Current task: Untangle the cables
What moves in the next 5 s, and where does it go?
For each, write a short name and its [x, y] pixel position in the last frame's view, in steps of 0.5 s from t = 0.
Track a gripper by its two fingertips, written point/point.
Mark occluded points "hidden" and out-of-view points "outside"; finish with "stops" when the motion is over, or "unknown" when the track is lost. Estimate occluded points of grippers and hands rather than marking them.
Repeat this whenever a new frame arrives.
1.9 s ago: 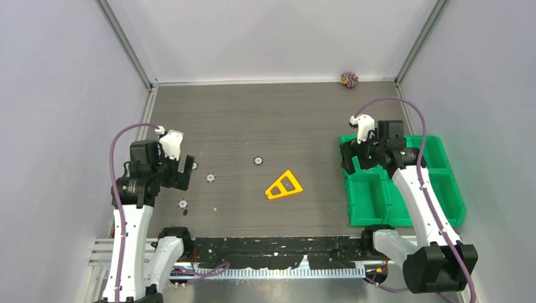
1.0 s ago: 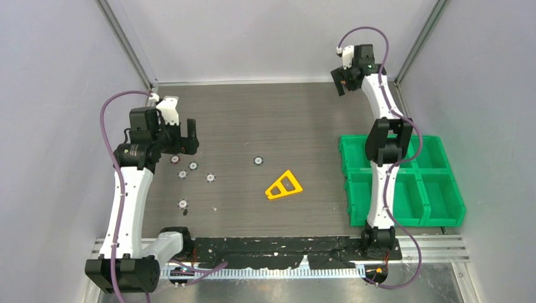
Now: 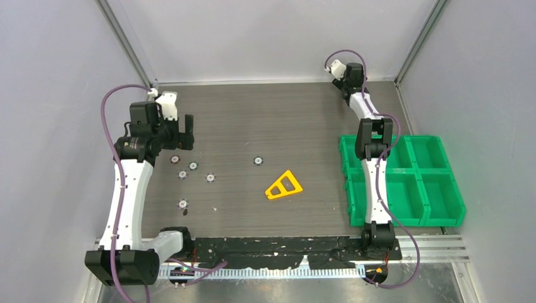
black cable: hidden hidden [324, 55] [273, 159] [253, 169] [243, 172] [252, 159] [283, 149] [273, 157] [261, 160] [257, 158]
blue cable: hidden hidden [322, 57] [270, 162] [252, 171] [243, 174] [252, 163] [282, 152] [270, 160] [258, 163] [255, 160]
white cable: hidden hidden [322, 56] [270, 163] [248, 173] [236, 177] [244, 165] [274, 151] [265, 162] [254, 165] [249, 160]
red cable: hidden hidden [322, 56] [272, 160] [252, 170] [242, 173] [250, 160] [280, 149] [271, 158] [260, 161] [256, 159]
yellow cable: hidden hidden [322, 56] [271, 160] [251, 170] [241, 173] [247, 160] [279, 149] [269, 158] [257, 160] [252, 157]
blue cable: hidden hidden [322, 57] [271, 162] [259, 169] [249, 174] [254, 166] [268, 155] [257, 174] [246, 177] [240, 170]
robot's left gripper: [166, 137]/[193, 139] [166, 134]/[193, 136] [183, 131]/[208, 139] [242, 142]/[253, 165] [254, 172]/[255, 173] [236, 171]/[236, 172] [247, 156]/[247, 157] [210, 151]/[211, 151] [236, 150]/[247, 169] [250, 161]/[251, 161] [241, 161]/[241, 162]
robot's right gripper: [351, 86]/[360, 76] [352, 85]/[352, 85] [336, 60]/[337, 60] [286, 159]/[286, 159] [278, 169]/[278, 168] [284, 165]/[293, 152] [254, 153]/[254, 151] [303, 136]/[304, 135] [271, 155]/[272, 153] [266, 153]/[267, 151] [288, 148]/[299, 135]

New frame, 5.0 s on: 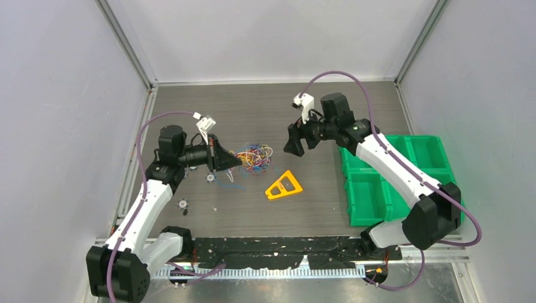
black cable: [258, 157] [252, 156] [253, 153] [255, 151] [276, 140] [305, 132] [294, 135] [267, 149] [270, 147] [284, 136] [316, 130]
blue cable: [255, 160] [252, 159] [253, 158] [255, 157] [273, 149] [301, 142] [291, 145] [266, 160] [265, 156] [260, 142] [269, 139]
white cable: [250, 159] [245, 158] [245, 157] [245, 157] [253, 149] [265, 147] [282, 152] [252, 173] [258, 170] [243, 156] [234, 160]
red cable: [256, 158] [250, 156] [250, 154] [252, 152] [271, 143] [295, 136] [284, 141] [262, 156] [256, 160] [242, 156] [216, 164]
yellow cable: [252, 157] [248, 155] [248, 153] [249, 151] [255, 145] [255, 143] [250, 154] [250, 170] [252, 173] [246, 166] [231, 169]
blue cable: [240, 171] [240, 174] [243, 172] [247, 171] [242, 167] [239, 161] [229, 162] [221, 198] [231, 201] [235, 197] [228, 188]
robot's left gripper: [241, 161]/[242, 161] [244, 158]/[244, 158] [243, 158]/[243, 159] [244, 154]/[244, 154] [233, 160]/[233, 161] [208, 165]/[209, 165] [199, 166]/[210, 174] [245, 148]/[257, 165] [256, 164]/[256, 165] [221, 154]/[221, 155] [194, 157]/[195, 157]
robot's right gripper: [285, 150]/[297, 137] [260, 154]/[261, 153] [260, 157]/[265, 151] [257, 153]/[257, 153] [270, 141]/[271, 140] [315, 134]/[316, 133] [304, 134]/[305, 134] [269, 151]/[270, 150] [275, 141]/[275, 140] [295, 130]/[296, 129] [320, 126]/[320, 125]

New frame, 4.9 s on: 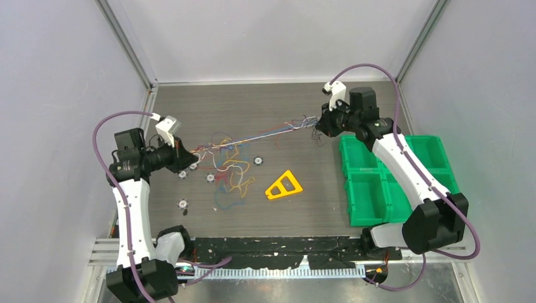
black cable: [314, 130] [331, 128] [304, 140] [282, 153] [279, 141] [302, 105] [332, 101] [408, 151] hidden hidden hidden
blue cable: [266, 137] [295, 153] [291, 148] [267, 168] [252, 176] stops
white cable: [236, 158] [218, 178] [232, 182] stops
red cable: [219, 162] [190, 176] [221, 180] stops
yellow cable: [233, 168] [220, 178] [233, 180] stops
robot's left gripper: [196, 157]/[196, 157] [187, 165]/[188, 165] [216, 152]/[229, 171] [263, 152]/[270, 162] [239, 163]/[239, 163] [218, 168]/[218, 168] [208, 159]/[225, 170] [212, 151]/[229, 167] [216, 153]/[232, 170] [211, 158]/[227, 174] [202, 179]/[217, 194]
robot's right gripper: [319, 126]/[320, 126] [335, 122]/[335, 121] [304, 132]/[304, 132] [280, 147]/[281, 146] [291, 135]/[291, 134] [319, 99]/[320, 99] [337, 97]/[337, 97] [425, 143]/[426, 143] [449, 186]/[450, 186] [438, 187]/[456, 184] [338, 161]/[350, 148]

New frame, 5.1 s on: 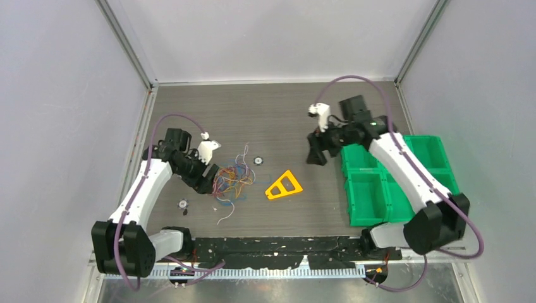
blue cable: [248, 178] [248, 178] [248, 178] [249, 177] [259, 156] [274, 115] [346, 119] [392, 134] [422, 137] [436, 154] [416, 183]
white cable: [232, 182] [232, 182] [223, 182] [200, 152] [208, 155] [222, 164] stops
red cable: [221, 181] [221, 181] [218, 179] [202, 164] [213, 166] [218, 168] stops
yellow cable: [231, 180] [231, 180] [227, 181] [211, 174] [209, 184] stops
blue cable: [225, 189] [225, 189] [223, 188] [211, 177] [209, 181] [212, 179] stops
robot's left gripper: [201, 181]/[212, 191] [206, 180]/[211, 184] [208, 162]/[209, 162] [171, 99]/[172, 100] [188, 102]/[188, 102] [206, 146]/[206, 146] [214, 154]/[215, 155] stops
robot's right gripper: [308, 162]/[318, 150] [239, 172]/[249, 160] [240, 168]/[241, 167] [261, 169]/[262, 168] [269, 149]/[269, 149] [289, 100]/[290, 100] [356, 109]/[356, 108] [414, 135]/[415, 135] [442, 146]/[443, 146] [450, 150]/[451, 150] [418, 190]/[418, 189]

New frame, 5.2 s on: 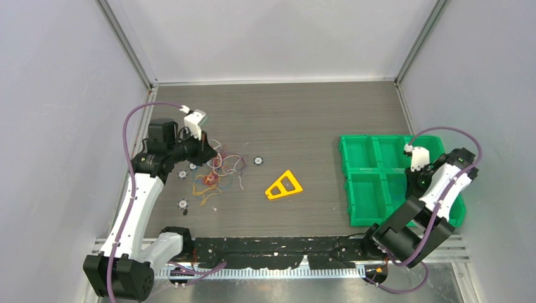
white cable: [224, 165] [224, 164] [231, 165] [240, 162] [232, 139] [201, 115] [201, 122] [219, 139] [232, 143] [246, 120] [247, 108]
red cable: [219, 168] [219, 168] [224, 170] [236, 176] [231, 171] [234, 174] [239, 175] stops
yellow cable: [209, 182] [209, 182] [211, 182] [216, 184] [215, 182] [216, 181] stops
blue cable: [212, 178] [212, 178] [215, 179] [219, 180] [217, 177] [218, 178] [221, 178] stops
robot's left gripper: [217, 152]/[217, 153] [216, 155]/[217, 155] [229, 144]/[229, 145] [233, 126]/[234, 126] [221, 99]/[222, 100] [166, 37]/[167, 38] [155, 26]/[156, 27] [206, 65]/[207, 66] [223, 72]/[223, 72] [212, 72]/[212, 72] [188, 63]/[189, 64]
robot's right gripper: [407, 197]/[407, 197] [398, 183]/[420, 177] [303, 151]/[315, 135] [232, 157]/[241, 139] [237, 162]/[240, 156] [245, 165]/[247, 162] [248, 174]/[257, 160] [261, 129]/[271, 101] [216, 116]/[226, 87] [224, 115]/[226, 111] [243, 111]/[244, 111]

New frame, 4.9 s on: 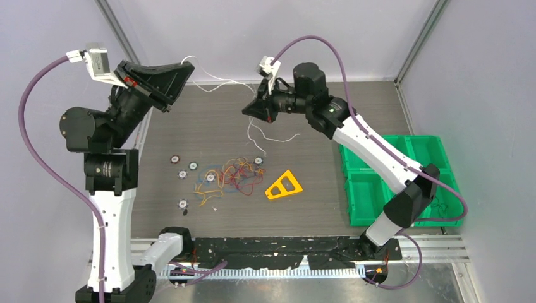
white cable: [246, 108] [261, 108] [296, 113] [365, 129] [420, 151] [447, 158] [448, 152] [451, 139] [434, 147] [422, 149] [421, 146]
robot's left gripper: [190, 62]/[191, 62] [212, 128]/[212, 128] [236, 140]/[246, 144] [223, 128]/[239, 139] [228, 133]/[241, 144] stops
robot's right gripper: [243, 112]/[243, 111] [267, 84]/[267, 84] [301, 71]/[301, 71] [376, 89]/[377, 88] [428, 114]/[429, 114] [459, 129]/[460, 129] [465, 120]/[466, 119] [467, 105]/[467, 105] [436, 120]/[437, 120] [417, 127]/[417, 127] [425, 135]/[426, 135]

